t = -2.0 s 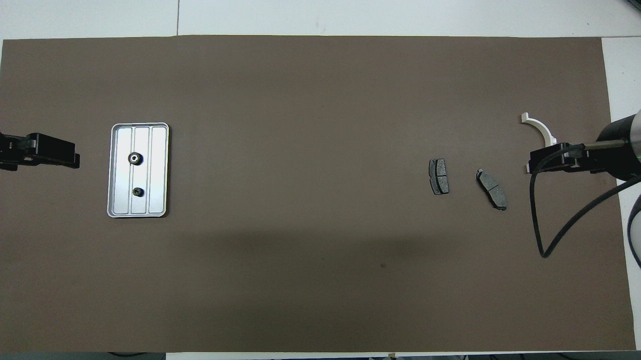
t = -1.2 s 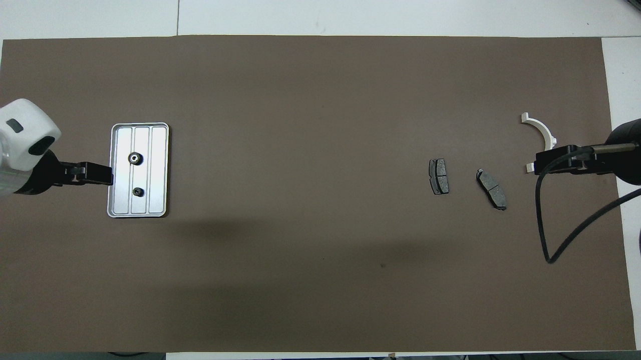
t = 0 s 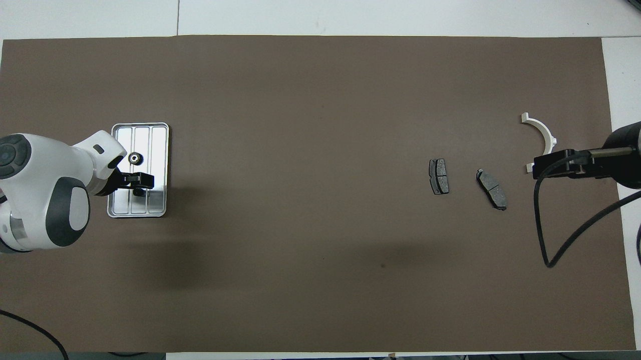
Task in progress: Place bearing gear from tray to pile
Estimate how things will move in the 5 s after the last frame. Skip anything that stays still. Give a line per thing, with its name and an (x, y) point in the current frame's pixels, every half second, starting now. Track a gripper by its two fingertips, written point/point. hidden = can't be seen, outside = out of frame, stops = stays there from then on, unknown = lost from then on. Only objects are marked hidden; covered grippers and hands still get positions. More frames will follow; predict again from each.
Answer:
small black bearing gear: (138, 192) (138, 192) (138, 192) (140, 184) hidden hidden hidden hidden (311, 190) (311, 190) hidden
robot's left gripper: (147, 183)/(114, 184) (151, 188)/(119, 189) (148, 191)/(123, 193) (139, 187)/(130, 187) (215, 154)/(205, 157) (312, 187)/(303, 190) (314, 185)/(306, 189) (316, 188)/(301, 194) (228, 144)/(186, 155) (120, 133)/(81, 138) (141, 144)/(107, 148)
robot's right gripper: (595, 172)/(537, 172) (595, 172)/(537, 173) (594, 172)/(537, 173) (594, 172)/(536, 173) (596, 173)/(537, 173) (597, 173)/(539, 173) (564, 172)/(511, 171) (482, 161)/(439, 157) (437, 157)/(399, 150) (359, 173)/(325, 158) (327, 183)/(296, 169)

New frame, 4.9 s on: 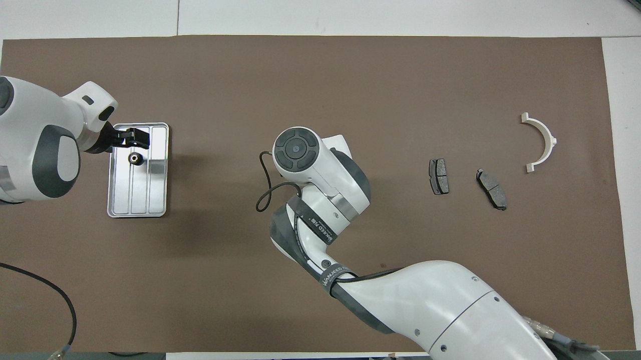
larger black bearing gear with silver centre: (135, 158) (135, 158) (135, 158) (135, 158) (128, 149) (107, 130) (212, 137) hidden hidden hidden (316, 186)
robot's left gripper: (143, 143)/(110, 147) (140, 153)/(108, 156) (145, 159)/(114, 161) (140, 158)/(127, 159) (113, 143)/(99, 144) (92, 133)/(77, 135) (258, 159)/(244, 164) (316, 179)/(304, 184) (320, 183)/(309, 188) (321, 184)/(310, 189) (318, 168)/(290, 182)
robot's right gripper: (329, 182)/(297, 168) (325, 189)/(295, 172) (324, 193)/(299, 176) (317, 192)/(301, 181) (309, 194)/(302, 189) (369, 157)/(359, 153) (492, 110)/(482, 111) (491, 117)/(483, 118) (494, 116)/(475, 118) (508, 115)/(472, 121) (486, 123)/(445, 126)

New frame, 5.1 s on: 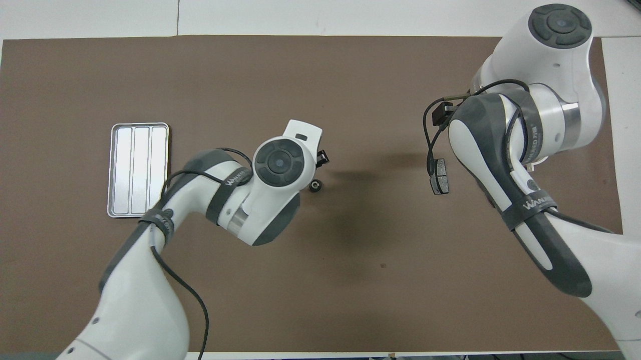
robot's left gripper: (308, 158)/(277, 174) (82, 112)/(32, 125) (6, 135)/outside (68, 148)/(11, 155) (73, 150)/(16, 155) (77, 169)/(20, 175) (71, 175)/(12, 180) (74, 176)/(15, 181) (84, 177)/(26, 180) (90, 176)/(33, 180) (90, 176)/(34, 180)
robot's right gripper: (478, 126)/(437, 127) (367, 170)/(331, 155) (327, 186)/(300, 165) (329, 193)/(303, 171) (322, 198)/(300, 180) (316, 191)/(307, 184) (336, 182)/(326, 175) (439, 127)/(426, 125) (452, 126)/(440, 126) (456, 125)/(440, 124) (463, 125)/(429, 123)

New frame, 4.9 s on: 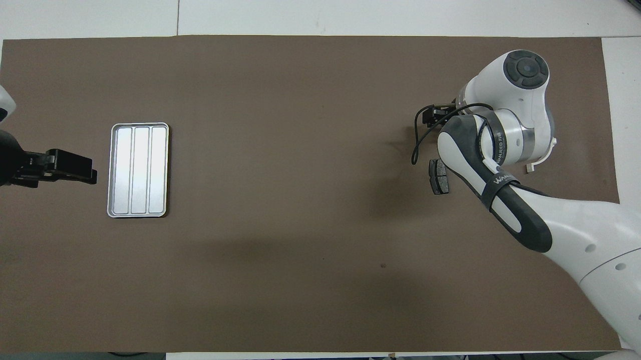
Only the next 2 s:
robot's right gripper: (463, 125)/(429, 123) (466, 124)/(432, 122) (500, 118)/(461, 117) (595, 175)/(536, 174) (602, 198)/(541, 196)

